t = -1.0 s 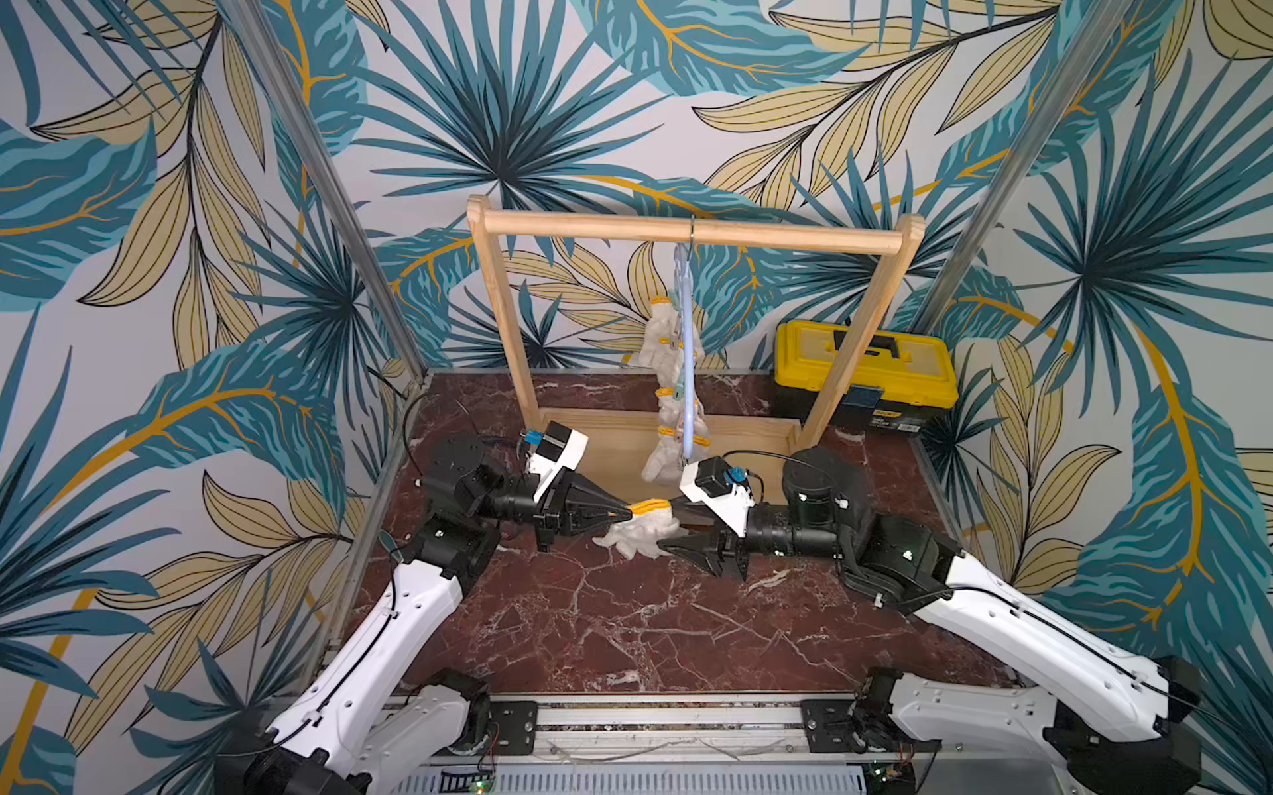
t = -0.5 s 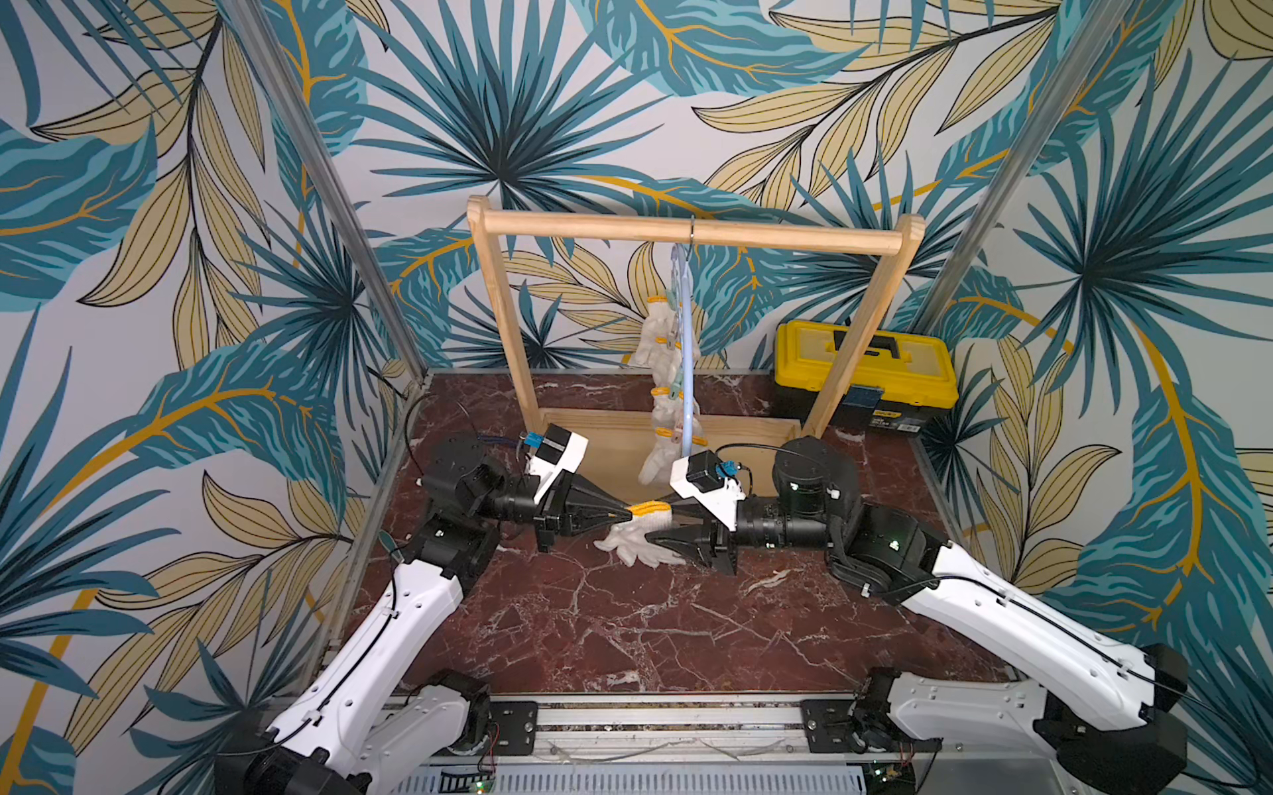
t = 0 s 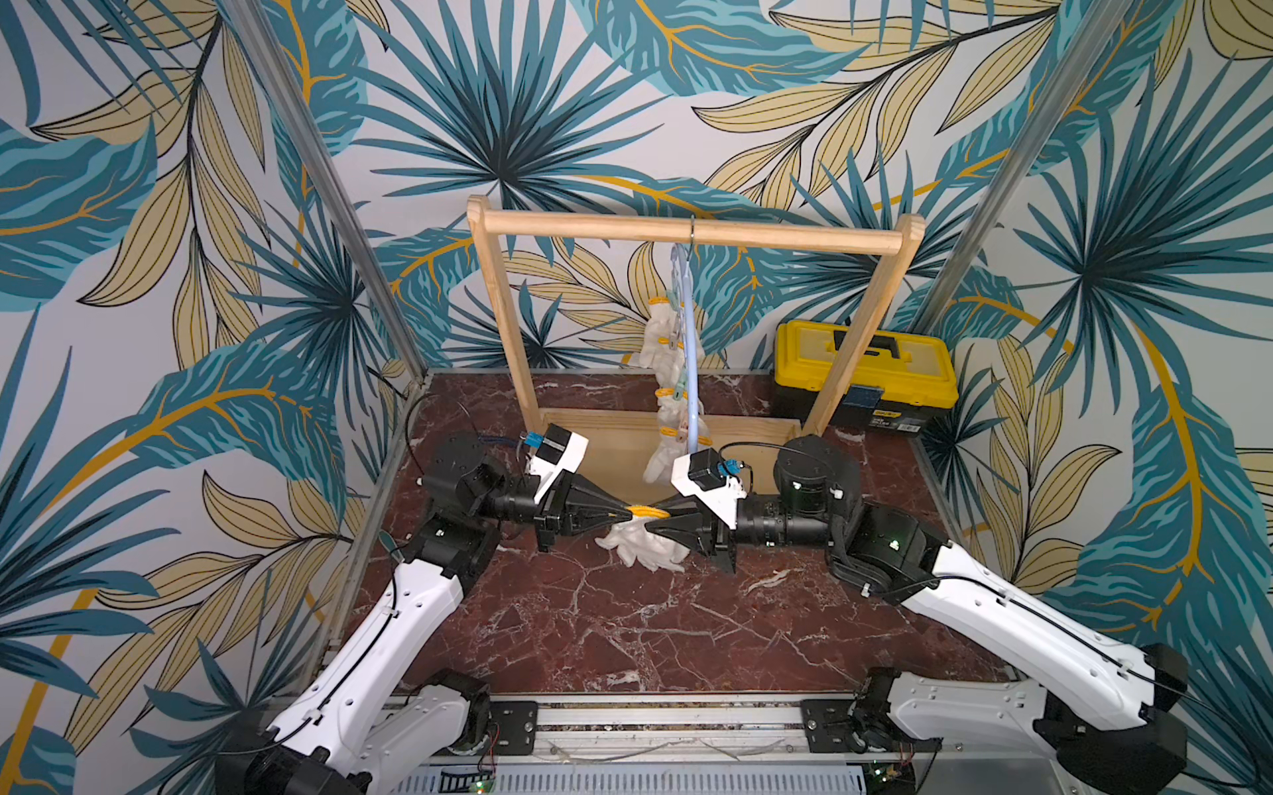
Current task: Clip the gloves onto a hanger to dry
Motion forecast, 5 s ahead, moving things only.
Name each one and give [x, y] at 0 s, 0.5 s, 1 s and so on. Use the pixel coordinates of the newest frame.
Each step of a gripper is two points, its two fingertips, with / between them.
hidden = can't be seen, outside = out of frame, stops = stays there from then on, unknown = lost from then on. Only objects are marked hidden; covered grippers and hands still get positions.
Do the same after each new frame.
white glove with yellow cuff: [644, 541] [646, 539] [682, 551] [707, 561] [707, 557] [708, 555] [710, 548] [710, 547] [706, 537] [694, 511] [684, 515]
robot's left gripper: [631, 512]/[631, 514] [631, 512]/[631, 514] [636, 465]/[639, 500] [666, 447]/[673, 489] [682, 432]/[693, 478] [694, 444]/[702, 485] [701, 444]/[707, 471] [702, 448]/[707, 466] [704, 446]/[707, 457] [705, 450]/[707, 459] [703, 456]/[704, 466]
robot's right gripper: [645, 528]/[647, 514] [647, 518]/[647, 516] [679, 528]/[679, 527] [720, 536]/[721, 535] [710, 529]/[711, 528] [706, 525]/[707, 524] [708, 519]/[709, 518] [709, 518]/[710, 517] [705, 506]/[706, 505] [700, 481]/[701, 480] [693, 485]/[693, 484]

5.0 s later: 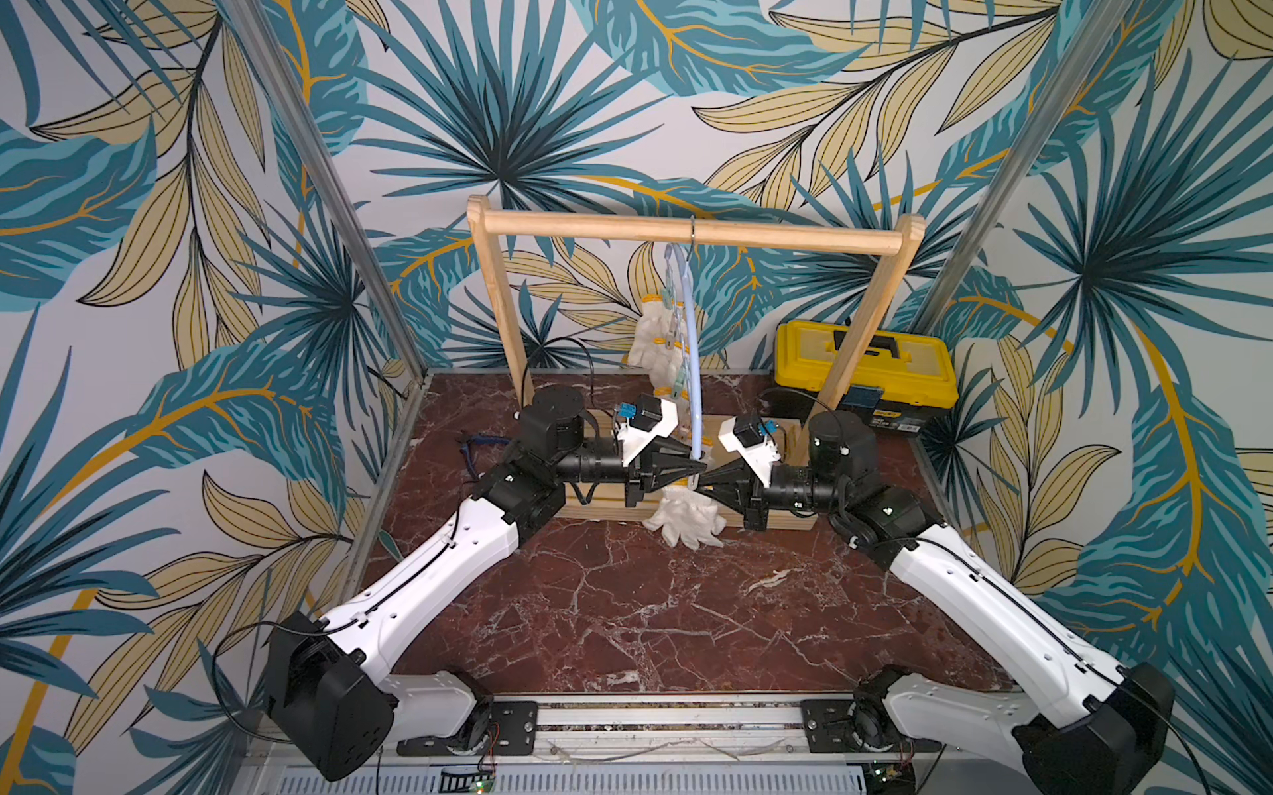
white glove with yellow cuff: [684, 515] [684, 517] [684, 519] [682, 515] [686, 511] [684, 509] [680, 506] [679, 473] [683, 493] stops
robot's left gripper: [703, 456]/[704, 466] [696, 460]/[697, 469] [698, 462]/[698, 470] [697, 462]/[697, 471] [697, 461]/[697, 470] [696, 459]/[696, 468] [687, 444]/[691, 481] [610, 427]/[639, 464] [497, 469]/[546, 477] [465, 476]/[516, 475] [472, 478]/[522, 477]
robot's right gripper: [693, 485]/[693, 484] [694, 495]/[695, 494] [694, 491]/[695, 490] [693, 486]/[693, 485] [693, 483]/[693, 482] [692, 481]/[692, 480] [691, 476]/[693, 468] [712, 484]/[730, 458] [780, 468]/[823, 459] [820, 477]/[868, 481] [814, 475]/[863, 480]

